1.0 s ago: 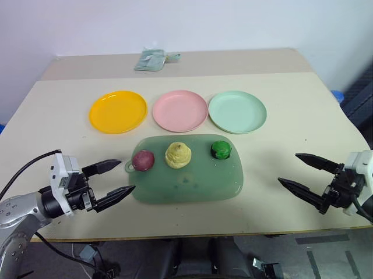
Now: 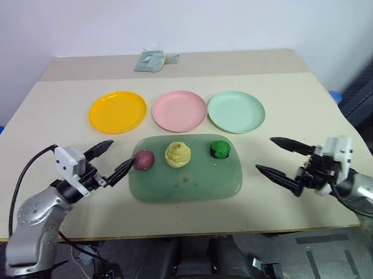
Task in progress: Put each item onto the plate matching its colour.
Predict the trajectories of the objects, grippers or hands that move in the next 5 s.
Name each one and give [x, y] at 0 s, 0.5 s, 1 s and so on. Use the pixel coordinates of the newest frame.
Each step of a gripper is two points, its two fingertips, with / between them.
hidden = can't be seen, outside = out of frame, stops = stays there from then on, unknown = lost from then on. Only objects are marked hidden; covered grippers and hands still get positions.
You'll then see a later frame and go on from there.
dark red round fruit: [143, 160] [142, 159] [139, 157] [139, 147] [177, 76] [182, 98] [188, 116] [193, 115] stops
yellow pear: [178, 155] [178, 155] [178, 155] [178, 155] [178, 155] [177, 154] [174, 153] [182, 152] [183, 152] [187, 148] [154, 119]
left gripper: [114, 141]/[135, 158] [122, 142]/[145, 156] [131, 146]/[152, 161] [133, 140]/[151, 148] [170, 73]/[187, 76] [171, 86]/[189, 91] [171, 91]/[192, 100] [150, 119]/[165, 138] [168, 132]/[181, 153] [181, 137]/[193, 154] [145, 114]/[161, 121]
right gripper: [270, 138]/[255, 165] [239, 132]/[230, 162] [217, 127]/[212, 159] [219, 126]/[212, 157] [220, 111]/[210, 140] [223, 111]/[211, 139] [226, 112]/[212, 139] [263, 146]/[246, 171] [272, 147]/[252, 171] [270, 142]/[249, 167] [264, 137]/[244, 163]

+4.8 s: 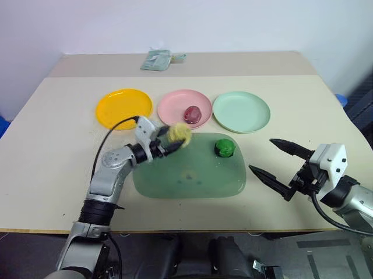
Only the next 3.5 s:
dark red round fruit: [193, 115] [193, 115] [193, 115] [192, 115] [191, 115] [187, 115] [184, 115] [188, 115]
yellow pear: [180, 135] [115, 96] [116, 110] [116, 115] [115, 115] [110, 117] [105, 118] [111, 117]
green round vegetable: [225, 148] [225, 148] [225, 148] [224, 148] [224, 135] [237, 95] [234, 108] [238, 111]
left gripper: [170, 127]/[185, 140] [107, 95]/[124, 94] [128, 120]/[145, 131] [139, 136]/[155, 155] [138, 140]/[154, 160] [137, 138]/[155, 156] [132, 134]/[153, 151] [125, 149]/[146, 166]
right gripper: [269, 139]/[248, 165] [255, 134]/[238, 160] [238, 134]/[221, 156] [227, 135]/[213, 155] [227, 125]/[213, 138] [240, 88]/[227, 96] [240, 98]/[224, 106] [261, 128]/[241, 145]

